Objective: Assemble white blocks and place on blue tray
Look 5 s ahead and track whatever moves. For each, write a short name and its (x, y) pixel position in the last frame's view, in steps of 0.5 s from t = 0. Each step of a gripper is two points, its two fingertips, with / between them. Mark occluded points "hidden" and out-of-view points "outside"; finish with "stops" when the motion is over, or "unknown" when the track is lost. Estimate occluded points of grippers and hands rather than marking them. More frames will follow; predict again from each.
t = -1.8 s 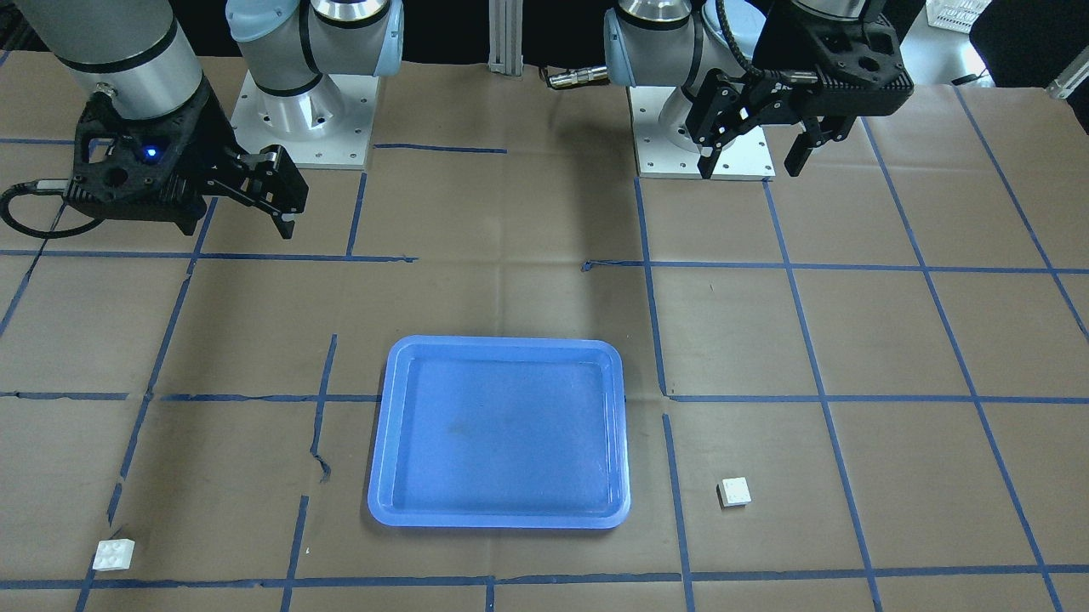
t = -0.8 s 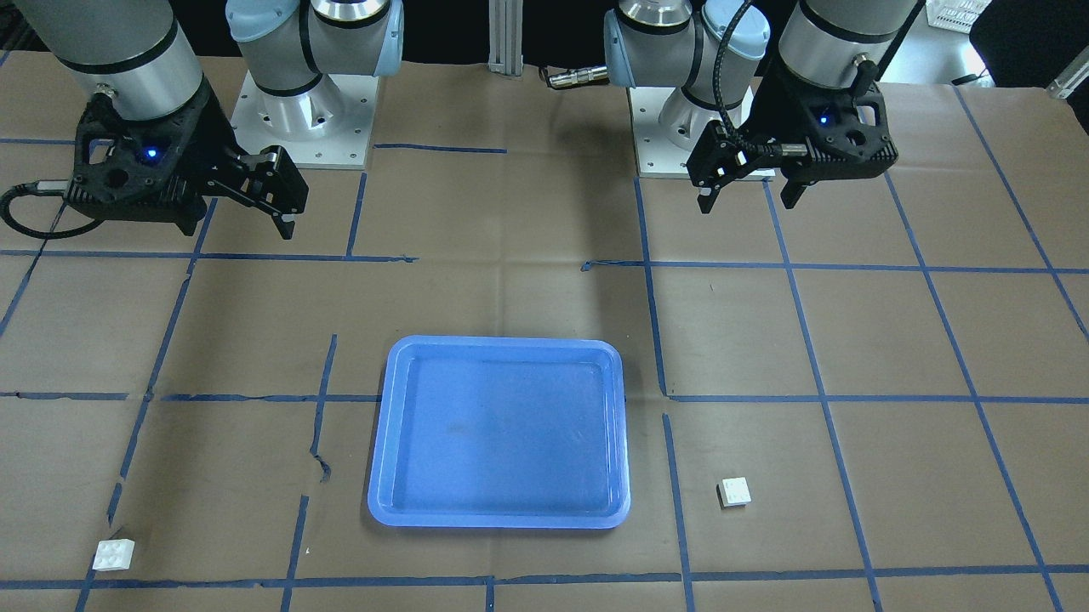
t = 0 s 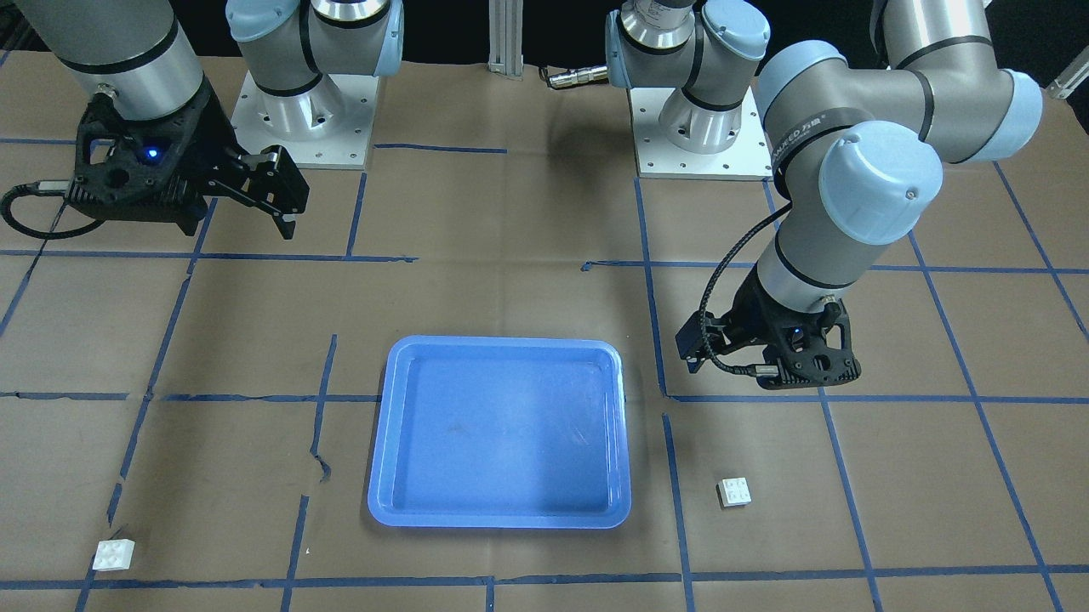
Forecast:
white block: (733, 491) (733, 491) (733, 491) (733, 491) hidden hidden hidden hidden (505, 406) stops
robot's left gripper: (763, 357)/(693, 361) (768, 421)/(702, 423) (772, 457)/(709, 460) (764, 479)/(704, 483) (751, 488)/(712, 491) (745, 493)/(722, 494) (662, 478)/(636, 474) (538, 430)/(515, 420) (515, 415)/(499, 398) (508, 416)/(504, 394) (507, 415)/(509, 393)
robot's right gripper: (288, 232)/(199, 229) (288, 232)/(200, 229) (289, 232)/(200, 229) (289, 232)/(200, 229) (288, 232)/(200, 229) (288, 232)/(200, 229) (288, 232)/(200, 229) (288, 232)/(199, 229) (282, 231)/(192, 231) (234, 225)/(140, 256) (134, 259)/(60, 325)

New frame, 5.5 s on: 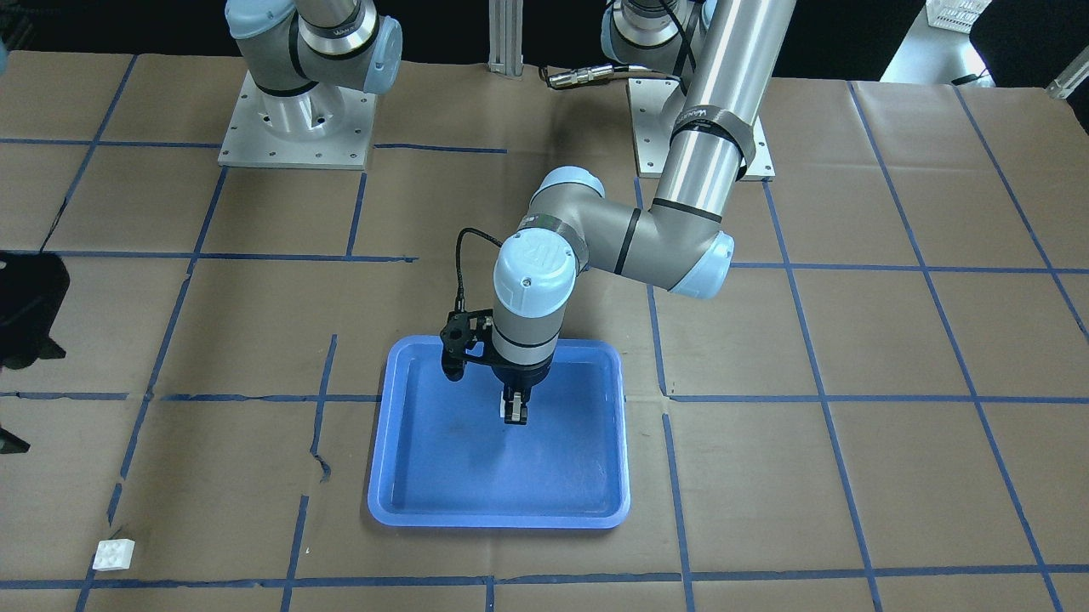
white block: (112, 554) (112, 554) (112, 554) (112, 554) (112, 554) (108, 556) (94, 561) (81, 566) (165, 529) (281, 499) (416, 475)
robot's left gripper: (512, 415)/(513, 394) (513, 423)/(515, 383) (518, 416)/(517, 358) (553, 312)/(547, 249) (589, 216)/(568, 155) (623, 208)/(567, 160) (666, 203)/(584, 186) (739, 214)/(659, 215) (768, 218)/(690, 224) (771, 216)/(690, 217) (771, 214)/(690, 215)
robot's right gripper: (53, 359)/(16, 445) (34, 435)/outside (96, 489)/(67, 569) (127, 515)/(103, 591) (129, 520)/(106, 594) (128, 527)/(111, 585) (122, 543)/(113, 572) (97, 554)/(86, 585) (165, 522)/(156, 554) (296, 484)/(292, 514) (429, 462)/(426, 489)

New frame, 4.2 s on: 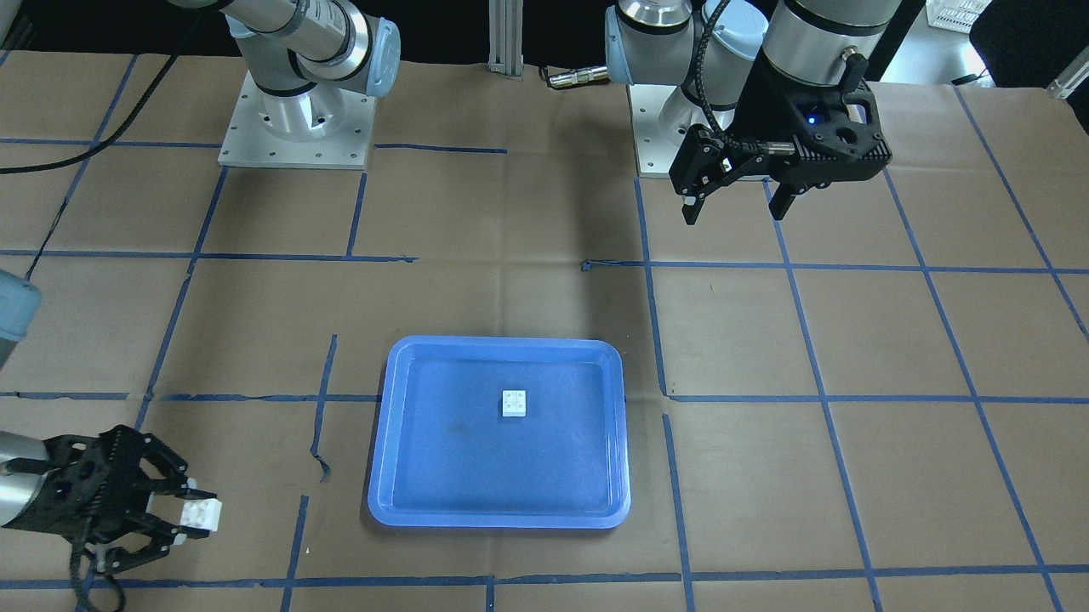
white block: (201, 513) (336, 489) (433, 467) (452, 448) (471, 430) (486, 413) (491, 402) (494, 395) stops
robot's right gripper: (214, 502)/(207, 533) (357, 477)/(354, 506) (456, 450)/(454, 475) (477, 415)/(474, 437) (485, 410)/(481, 432) (499, 404)/(496, 426) (503, 392)/(500, 414) (502, 380)/(499, 402) stops

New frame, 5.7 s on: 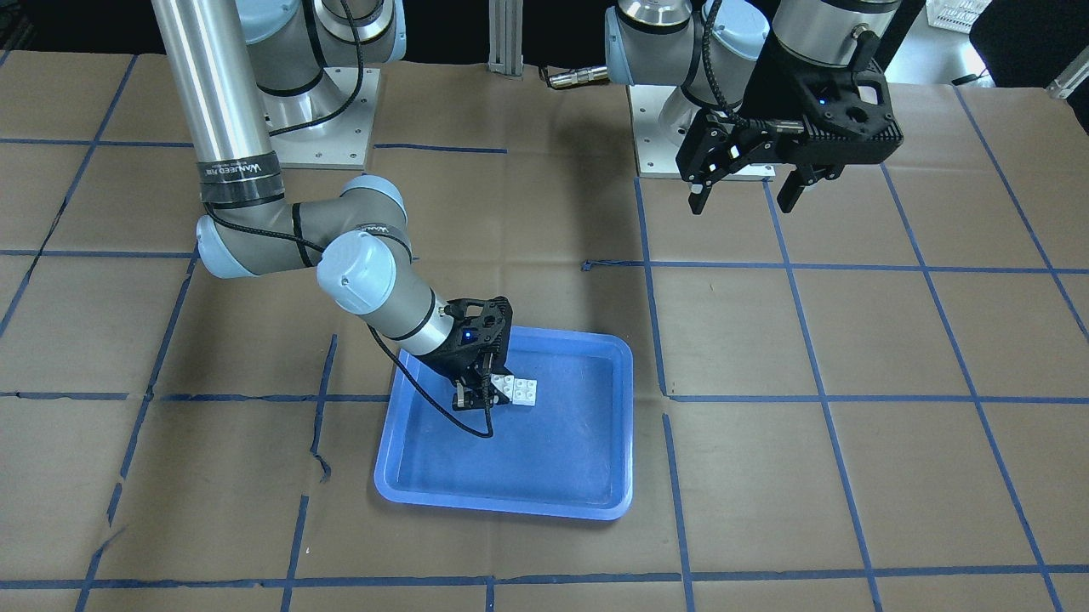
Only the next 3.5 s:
robot's right gripper: (509, 378)/(507, 399) (510, 381)/(507, 402) (510, 381)/(506, 402) (510, 379)/(505, 404) (510, 371)/(501, 415) (483, 369)/(465, 430) (401, 355)/(357, 418) (310, 327)/(225, 356)

